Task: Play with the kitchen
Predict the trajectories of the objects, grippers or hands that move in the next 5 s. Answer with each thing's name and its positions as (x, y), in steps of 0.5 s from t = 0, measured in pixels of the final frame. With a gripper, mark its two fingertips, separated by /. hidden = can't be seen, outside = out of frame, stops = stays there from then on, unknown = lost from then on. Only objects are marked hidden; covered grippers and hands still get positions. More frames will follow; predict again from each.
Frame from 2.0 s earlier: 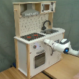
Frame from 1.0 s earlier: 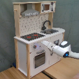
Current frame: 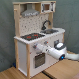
gripper: (37, 44)/(41, 46) (35, 44)/(40, 45) (34, 45)/(39, 44) (34, 46)/(39, 44) (32, 48)/(37, 45) (33, 47)/(35, 46) (34, 46)/(34, 46) stops

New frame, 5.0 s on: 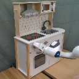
gripper: (35, 46)/(35, 46) (35, 46)/(35, 46) (35, 46)/(35, 46) (34, 45)/(35, 48) (34, 46)/(36, 51) (36, 47)/(38, 51) (37, 46)/(40, 51) (40, 48)/(42, 53) (42, 50)/(44, 55) (43, 50)/(44, 55) (44, 50)/(45, 55)

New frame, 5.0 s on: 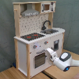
white oven door with window: (40, 60) (40, 60) (40, 60) (40, 60) (40, 60) (40, 60) (40, 60) (41, 62) (43, 63) (43, 63) (44, 64)
gripper: (44, 50)/(45, 55) (45, 50)/(45, 55) (45, 49)/(45, 54) (45, 48)/(44, 54) (44, 48)/(43, 54) (42, 48)/(41, 54) (42, 51)/(42, 51) (43, 52)/(43, 52) (44, 53)/(44, 53) (45, 54)/(45, 54) (45, 55)/(45, 55)

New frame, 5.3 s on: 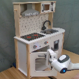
gripper: (45, 55)/(45, 55) (44, 53)/(44, 56) (43, 51)/(43, 58) (42, 52)/(42, 58) (41, 50)/(42, 56) (41, 48)/(42, 54) (41, 45)/(44, 51) (42, 42)/(45, 47) (43, 38)/(47, 44) (44, 35)/(48, 40) (46, 32)/(50, 37)

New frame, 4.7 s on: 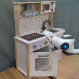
gripper: (45, 34)/(49, 39) (46, 32)/(51, 37) (49, 33)/(54, 37) (51, 36)/(56, 40) (51, 39)/(57, 43) (51, 41)/(57, 44) (50, 43)/(57, 45) (49, 45)/(56, 47) (48, 46)/(54, 48) (47, 48)/(53, 49) (46, 50)/(52, 50)

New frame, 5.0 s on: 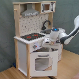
white oven door with window: (44, 64) (44, 64) (44, 64) (44, 65) (44, 66) stops
gripper: (46, 50)/(52, 50) (47, 50)/(50, 51) (48, 52)/(48, 52) (48, 56)/(48, 56) (49, 58)/(49, 58) (50, 59)/(50, 59) (51, 60)/(51, 60) (50, 56)/(50, 56) (47, 54)/(53, 56) (48, 51)/(54, 53) (49, 49)/(56, 51)

